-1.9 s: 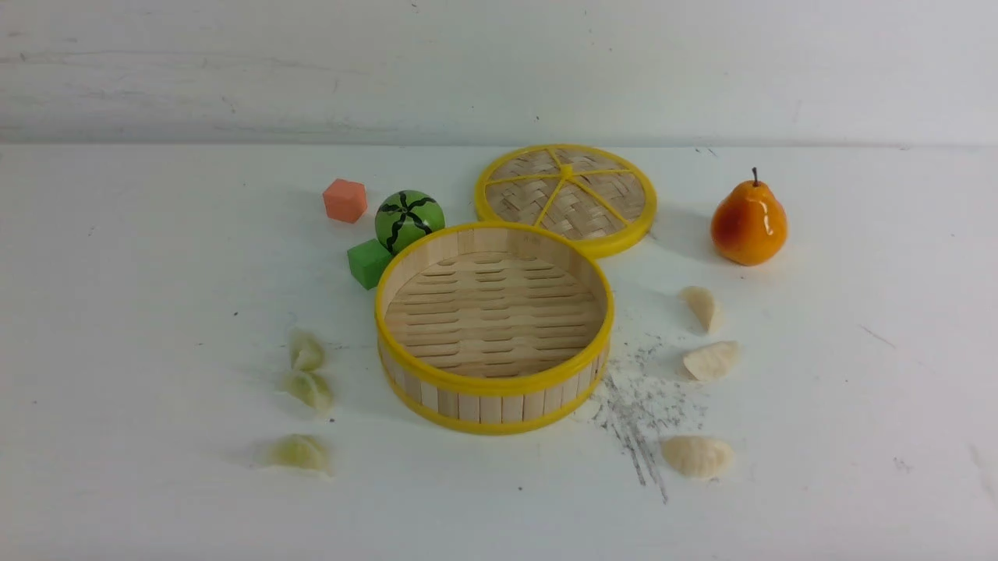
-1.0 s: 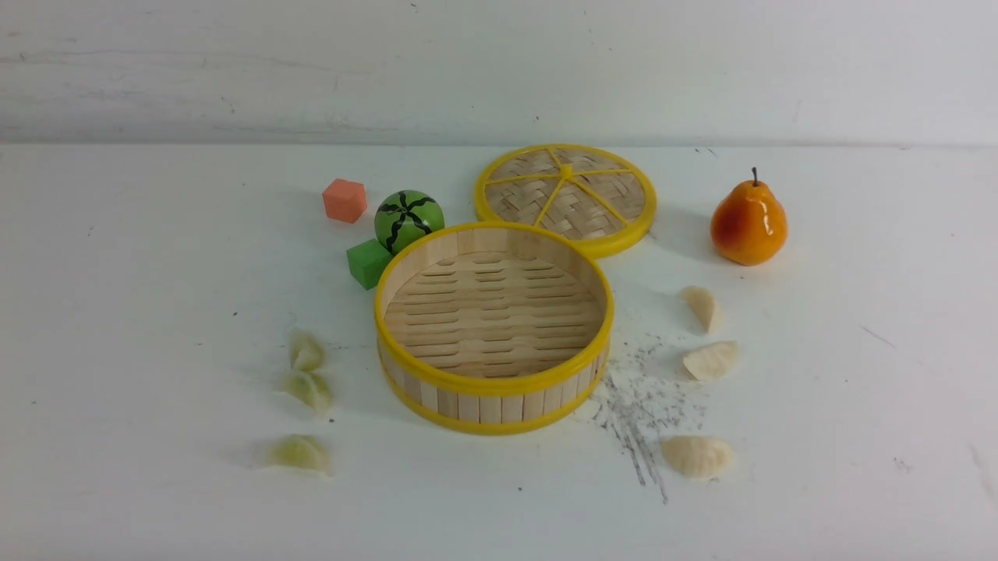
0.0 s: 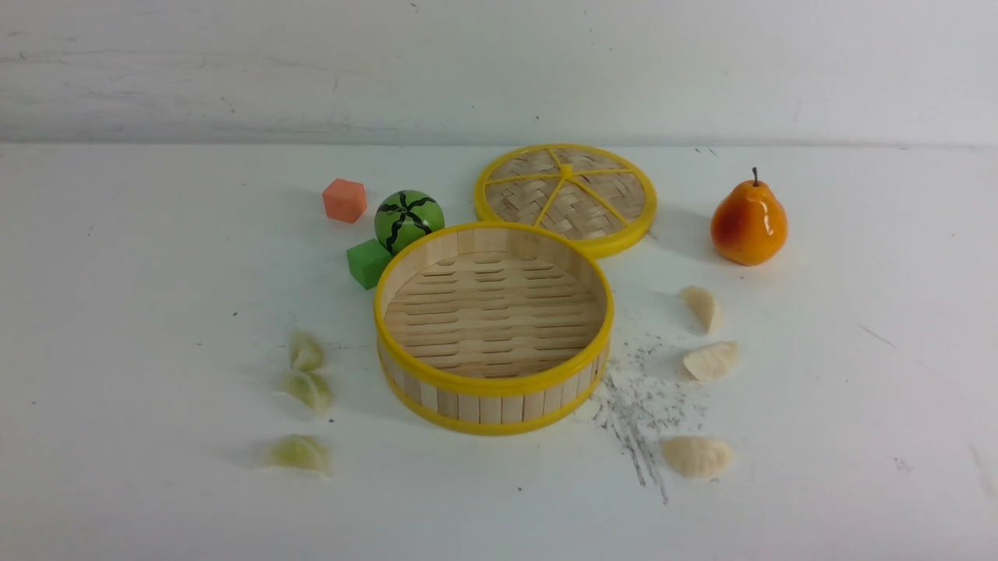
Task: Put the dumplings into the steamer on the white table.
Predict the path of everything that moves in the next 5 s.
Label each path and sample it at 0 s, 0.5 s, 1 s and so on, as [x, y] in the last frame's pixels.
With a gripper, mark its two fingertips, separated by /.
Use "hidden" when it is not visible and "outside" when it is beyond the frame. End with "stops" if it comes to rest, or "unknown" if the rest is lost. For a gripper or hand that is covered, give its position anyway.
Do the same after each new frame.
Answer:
pale green dumpling: [306, 352] [306, 352] [306, 352] [306, 352] [304, 352] [298, 351] [293, 349] [332, 263] [434, 269] [455, 280] [457, 282]
robot's left gripper: outside outside [21, 59]/[38, 53] [299, 298]/[299, 298] [276, 322]/[306, 315] [269, 360]/[323, 350] [289, 349]/[316, 345] [307, 269]/[333, 261] [471, 254]/[496, 254] [451, 269]/[484, 270] [312, 189]/[351, 190]
robot's right gripper: outside outside outside outside [993, 528]/[996, 527] [975, 499]/[978, 498] [967, 495]/[971, 493] [964, 491]/[971, 489] [957, 484]/[965, 482] stops

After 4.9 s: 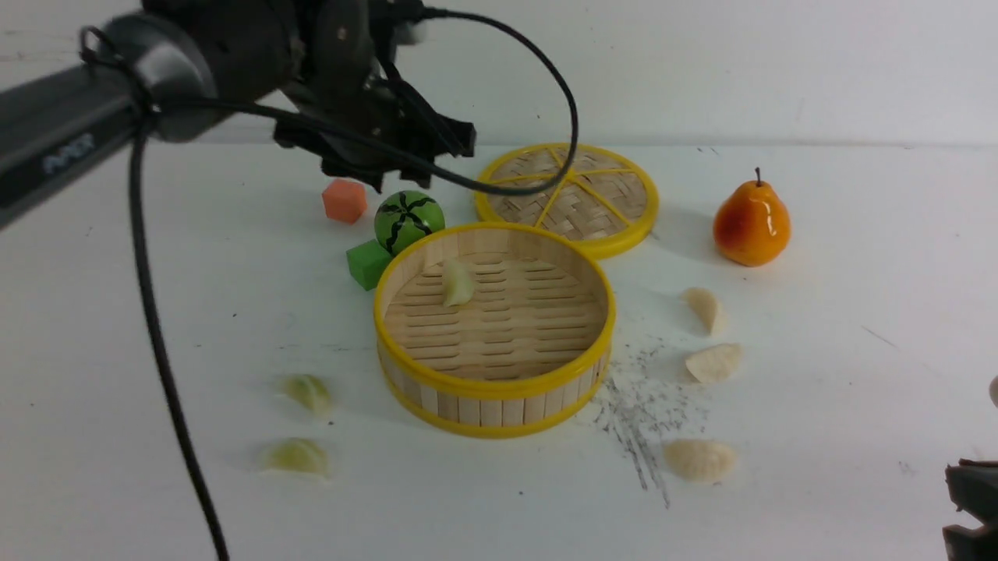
pale green dumpling: [307, 393] [307, 393] [311, 395] [351, 357] [428, 283] [437, 303] [446, 322] [449, 330] stops
pale green dumpling: [298, 455] [298, 455] [298, 455] [298, 455] [298, 455] [298, 455] [298, 455] [296, 457] [287, 469] [282, 478] [293, 467]
robot's left gripper: [365, 173]/[408, 175] [270, 336]/[298, 331] [291, 391]/[346, 372] [309, 333]/[331, 327] [434, 316]/[455, 313] [433, 330]/[473, 321] [292, 276]/[350, 292] [283, 389]/[321, 421] [301, 447]/[326, 466] [256, 439]/[293, 458] [271, 456]/[292, 479]

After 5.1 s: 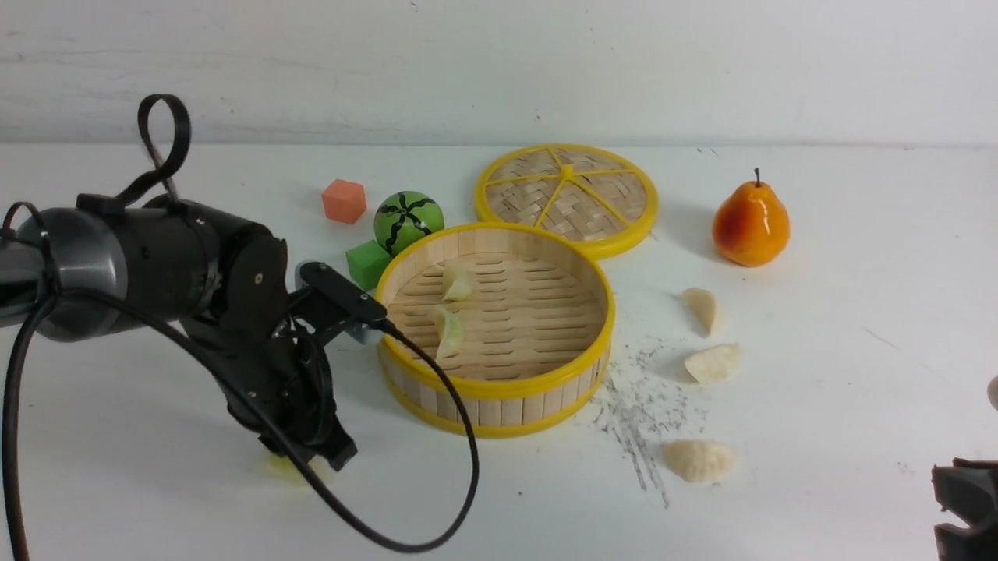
pale green dumpling: [295, 464] [272, 499] [268, 489] [281, 466] [386, 319] [458, 287] [463, 343] [463, 359] stops
robot's left gripper: [288, 452]/[302, 465] [287, 441]/[287, 441] [268, 455]/[282, 459] [247, 484]/[289, 499] [374, 283]/[405, 283] [454, 293]/[482, 288] [462, 352]/[491, 351] [441, 343]/[491, 345] [378, 86]/[419, 88] [25, 140]/[29, 141] outside
robot's right gripper: [937, 487]/[957, 482] [937, 487]/[958, 482] [936, 487]/[958, 482] [935, 487]/[959, 481] [929, 493]/[954, 487] [926, 494]/[952, 488] [926, 494]/[954, 488] [926, 494]/[954, 488] [910, 421]/[959, 411] [716, 284]/[758, 274] [680, 296]/[715, 283]

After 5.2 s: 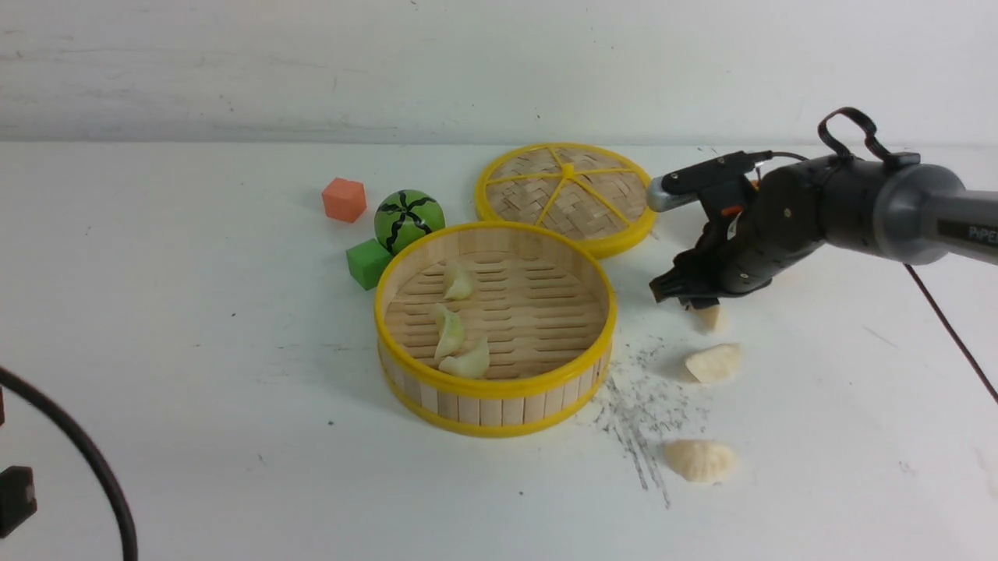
white dumpling: [705, 309] [705, 312] [675, 281] [555, 258] [547, 280] stops
white dumpling: [713, 362] [713, 362] [713, 362] [713, 362] [713, 362] [713, 362] [713, 361] [714, 359] [706, 357] [692, 361] [683, 370]
robot's right gripper: [684, 299]/[706, 291] [706, 292]/[706, 291] [691, 244]/[692, 244] [550, 255]/[550, 254] [538, 254]/[554, 250] [665, 280]/[695, 267] [670, 343]/[726, 335] [710, 376]/[728, 373] [734, 351]/[736, 351] [679, 345]/[728, 326] [685, 386]/[707, 363]

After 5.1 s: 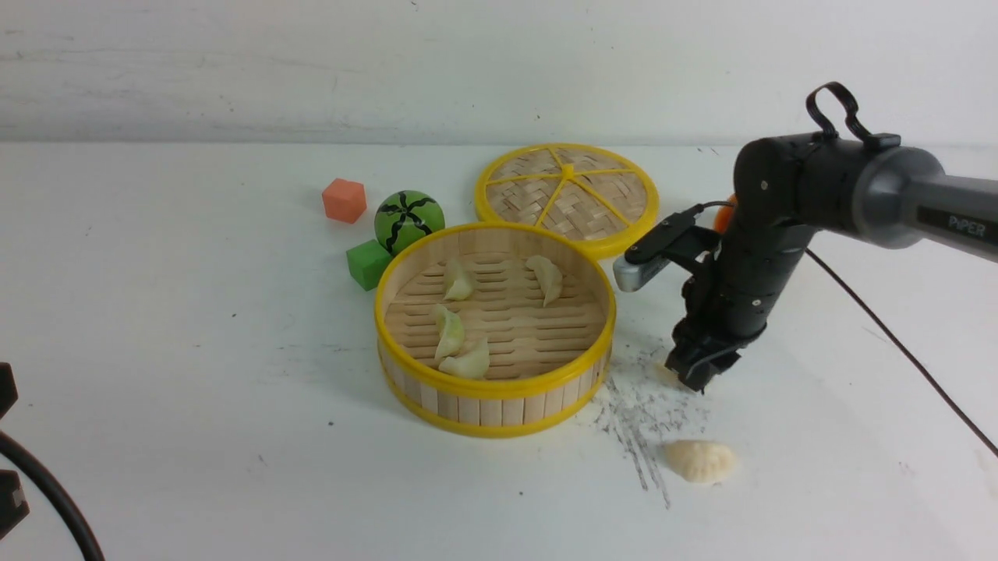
white dumpling: [681, 372] [642, 319] [582, 300] [556, 304] [578, 307] stops
white dumpling: [697, 457] [697, 457] [697, 457] [697, 457] [697, 457] [697, 457] [700, 459] [703, 461] [706, 464] [699, 441] [628, 301]
robot's right gripper: [690, 386]/[705, 371] [684, 336]/[697, 325] [579, 273]/[594, 266] [562, 312]/[578, 304] [591, 283]/[624, 258] [678, 429]/[705, 399] [687, 460]/[699, 445] [686, 421]/[686, 421] [680, 423]/[705, 401] [707, 481]/[723, 464] [623, 318]/[641, 305]

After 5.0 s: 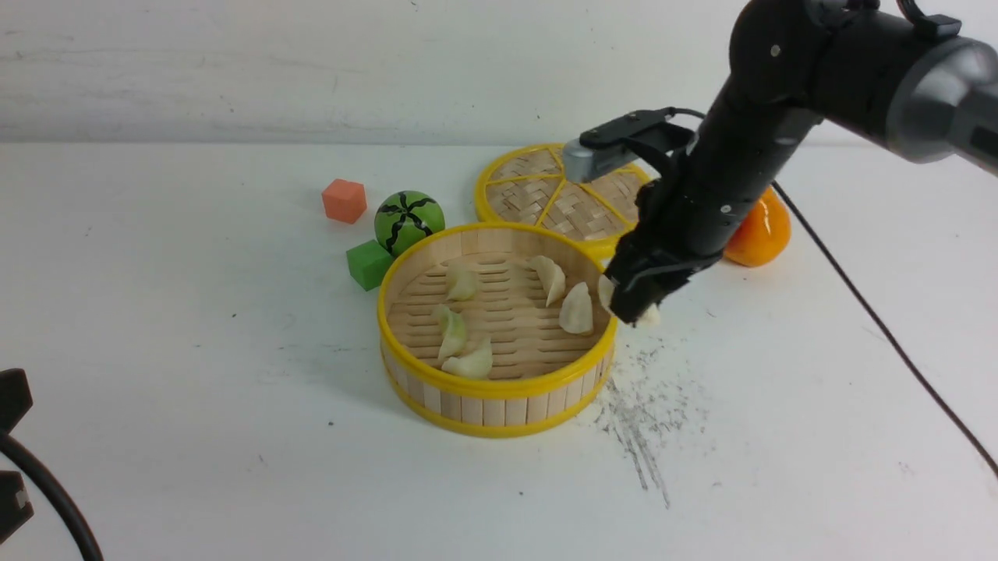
white dumpling: [628, 301] [535, 366] [533, 315] hidden [546, 347] stops
robot's right gripper: [623, 318]/[641, 305] [527, 380]/[543, 366] [519, 326]/[535, 311] [544, 363]/[565, 347] [508, 310]/[538, 293] [462, 359]/[462, 359] [563, 157]/[564, 156] [987, 236]/[990, 234] [908, 507]/[912, 504] [965, 538]/[971, 534] outside

